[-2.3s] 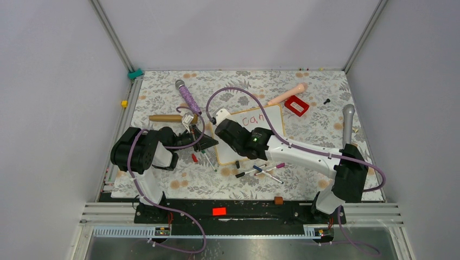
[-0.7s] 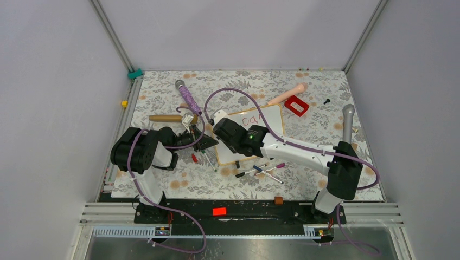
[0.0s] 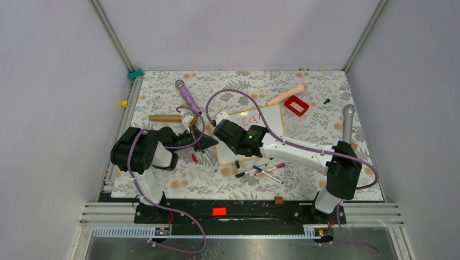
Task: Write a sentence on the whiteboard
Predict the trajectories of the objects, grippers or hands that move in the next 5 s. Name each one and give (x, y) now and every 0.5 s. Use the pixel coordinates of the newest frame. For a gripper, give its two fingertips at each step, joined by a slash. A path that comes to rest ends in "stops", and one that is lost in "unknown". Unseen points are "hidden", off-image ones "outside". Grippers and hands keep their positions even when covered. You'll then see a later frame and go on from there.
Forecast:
robot's right gripper: (238, 143)/(239, 142) (239, 140)/(240, 139) (239, 136)/(241, 134) (238, 133)/(240, 132) (239, 139)/(241, 138) (240, 142)/(242, 141) (239, 140)/(241, 139) (239, 139)/(240, 138) (239, 139)/(241, 138) (241, 138)/(242, 137) (244, 140)/(246, 139)

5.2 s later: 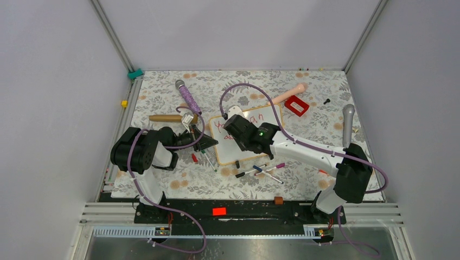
red marker: (231, 133) (240, 131) (246, 133) (242, 133) (241, 128) (240, 127) (237, 125) (236, 125) (238, 126) (239, 127) (241, 128)
robot's right gripper: (244, 140)/(246, 139) (251, 136)/(252, 135) (254, 140)/(256, 139) (251, 137)/(252, 136) (249, 133)/(251, 132) (246, 133)/(248, 132) stops

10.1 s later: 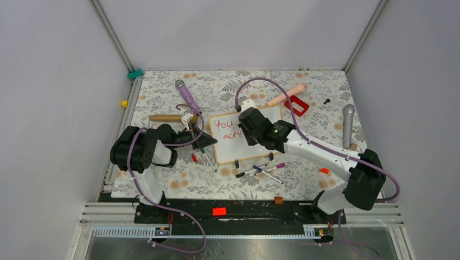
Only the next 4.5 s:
robot's right gripper: (249, 135)/(251, 135) (249, 138)/(251, 137) (252, 139)/(254, 139) (254, 138)/(256, 137) (255, 135)/(256, 134) (256, 134)/(257, 133) (255, 133)/(257, 133) (257, 137)/(259, 137) stops

